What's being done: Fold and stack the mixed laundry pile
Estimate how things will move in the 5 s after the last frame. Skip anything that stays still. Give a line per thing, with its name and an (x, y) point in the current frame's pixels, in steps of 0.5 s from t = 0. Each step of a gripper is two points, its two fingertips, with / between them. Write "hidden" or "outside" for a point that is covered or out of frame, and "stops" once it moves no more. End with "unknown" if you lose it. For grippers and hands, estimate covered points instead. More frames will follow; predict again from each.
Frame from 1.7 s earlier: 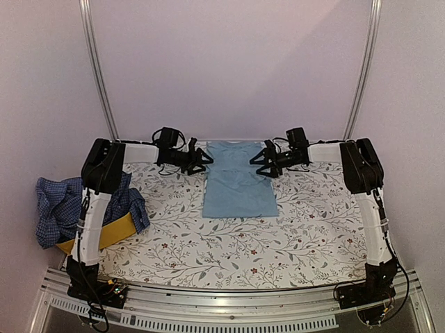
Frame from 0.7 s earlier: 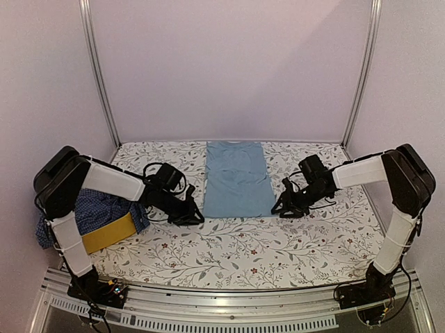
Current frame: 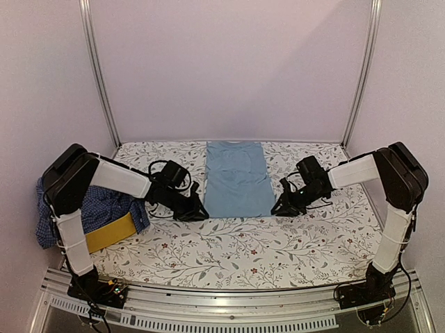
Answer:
light blue printed T-shirt: (238, 181) (238, 181) (238, 181) (238, 182) (236, 186) (234, 191) (232, 199) (231, 213) (227, 226) (228, 218) (229, 213)
robot's left gripper: (204, 218)/(208, 217) (203, 217)/(207, 215) (200, 215)/(206, 213) (205, 217)/(205, 217) (197, 242)/(197, 242) (194, 197)/(194, 197) (202, 189)/(202, 189) (196, 218)/(196, 218) (190, 204)/(190, 204) (194, 192)/(194, 192) (197, 192)/(197, 192)
robot's right gripper: (272, 213)/(276, 215) (273, 214)/(274, 214) (273, 214)/(274, 214) (273, 214)/(273, 214) (278, 238)/(278, 238) (272, 193)/(273, 193) (261, 183)/(262, 183) (263, 218)/(263, 218) (265, 204)/(265, 204) (266, 194)/(266, 195) (265, 194)/(265, 194)

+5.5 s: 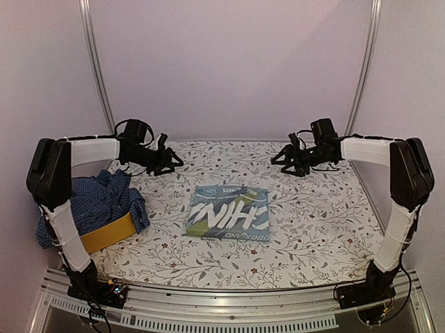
robot's left gripper: (175, 171)/(184, 165) (218, 194)/(225, 190) (201, 180)/(208, 173) (217, 211)/(224, 205) (192, 211)/(200, 202) (237, 187)/(246, 197) (260, 227)/(262, 237) (263, 229)/(263, 229) (271, 221)/(271, 221) (274, 222)/(274, 222) (270, 226)/(270, 226)
robot's right gripper: (270, 164)/(280, 173) (236, 190)/(243, 199) (247, 175)/(254, 186) (224, 205)/(230, 216) (253, 217)/(259, 230) (275, 193)/(281, 207) (282, 205)/(289, 219) (282, 212)/(290, 227) (263, 211)/(272, 227) (255, 209)/(258, 218) (257, 209)/(262, 220)

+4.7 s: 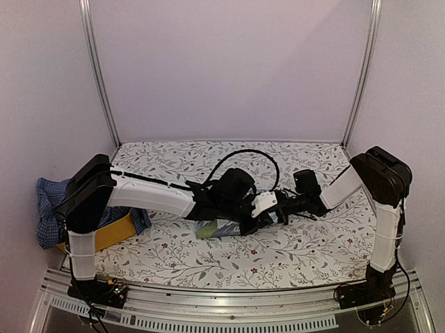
light blue printed T-shirt: (236, 212) (236, 213) (254, 211) (288, 202) (354, 183) (325, 175) (280, 185) (254, 194) (253, 198) (249, 213) (249, 214)
robot's left gripper: (272, 223)/(272, 223) (270, 226)/(270, 226) (262, 214)/(269, 238) (242, 197)/(256, 219) (223, 194)/(239, 213) (205, 190)/(224, 207) (190, 180)/(212, 186) (193, 177)/(213, 178) (235, 196)/(250, 197) (206, 195)/(218, 194) (215, 183)/(222, 183)
robot's right gripper: (255, 211)/(257, 217) (258, 211)/(262, 221) (270, 215)/(270, 216) (306, 195)/(307, 196) (373, 173)/(374, 172) (317, 163)/(318, 163) (243, 200)/(247, 198) (246, 149)/(256, 153) (262, 189)/(271, 193) (257, 218)/(266, 222) (281, 197)/(290, 199)

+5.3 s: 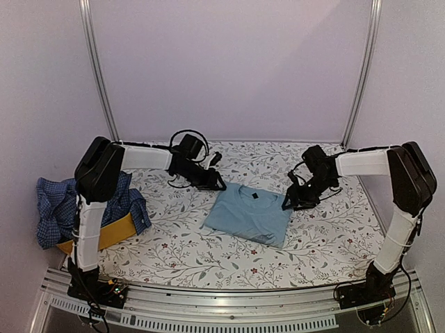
light blue printed T-shirt: (249, 214) (249, 214) (249, 212) (250, 209) (225, 196) (200, 183) (176, 171) (165, 166) (165, 166) (165, 161) (165, 158)
robot's left gripper: (219, 189)/(226, 189) (226, 190)/(228, 190) (223, 186)/(223, 186) (216, 188)/(224, 188) (240, 185)/(261, 195) (242, 208)/(264, 218) (174, 173)/(194, 177) (159, 166)/(180, 171) (152, 197)/(175, 199) (155, 180)/(176, 180) (153, 171)/(174, 172)
robot's right gripper: (283, 208)/(294, 209) (284, 207)/(290, 207) (285, 201)/(286, 201) (280, 198)/(284, 198) (293, 165)/(313, 169) (300, 180)/(320, 184) (302, 176)/(322, 181) (301, 176)/(321, 181) (303, 180)/(323, 186) stops

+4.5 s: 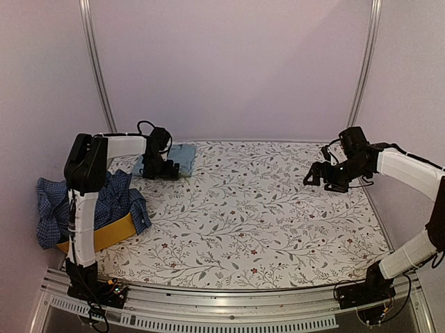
blue checked button shirt: (89, 207) (89, 207) (89, 207) (89, 208) (102, 172) (119, 125) (190, 107) (211, 151) (232, 196) (226, 204) (185, 139)
robot's left gripper: (155, 179)/(176, 179) (153, 171)/(174, 172) (98, 141)/(126, 131) (81, 226)/(108, 212) (91, 193)/(92, 193) (93, 81)/(93, 81) (264, 59)/(264, 59) (187, 112)/(199, 104) (167, 173)/(188, 164) (179, 187)/(180, 186) (137, 47)/(137, 47)
robot's right gripper: (304, 183)/(324, 188) (302, 181)/(322, 187) (297, 175)/(316, 183) (298, 178)/(316, 186) (298, 176)/(316, 184) (299, 174)/(317, 182) (299, 171)/(317, 179) (305, 166)/(323, 175) (299, 170)/(316, 179) (298, 166)/(315, 176) (300, 157)/(317, 167)

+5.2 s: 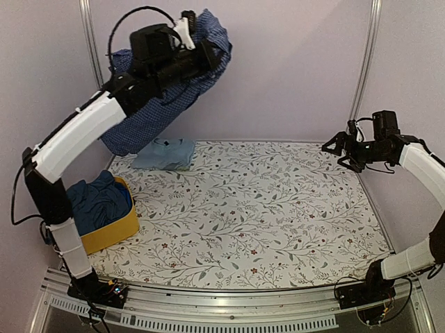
blue checked button shirt: (161, 90) (250, 184) (250, 185) (250, 185) (250, 186) (242, 202) (240, 206) (240, 201) (238, 200) (233, 203) (234, 206)
robot's left gripper: (221, 50)/(224, 49) (272, 151)/(298, 161) (190, 168)/(213, 170) (194, 190)/(215, 195) (194, 195)/(194, 195) (207, 250)/(207, 250) (200, 259)/(201, 262) (188, 212)/(202, 225) (193, 175)/(213, 183) (195, 212)/(195, 212) (187, 174)/(190, 175)
robot's right gripper: (322, 148)/(338, 162) (341, 150)/(356, 165) (303, 173)/(318, 181) (298, 179)/(311, 181) (297, 151)/(298, 151) (308, 178)/(320, 184) (291, 177)/(307, 183) (301, 185)/(302, 185) (331, 227)/(332, 228) (327, 207)/(328, 207) (323, 202)/(324, 202)

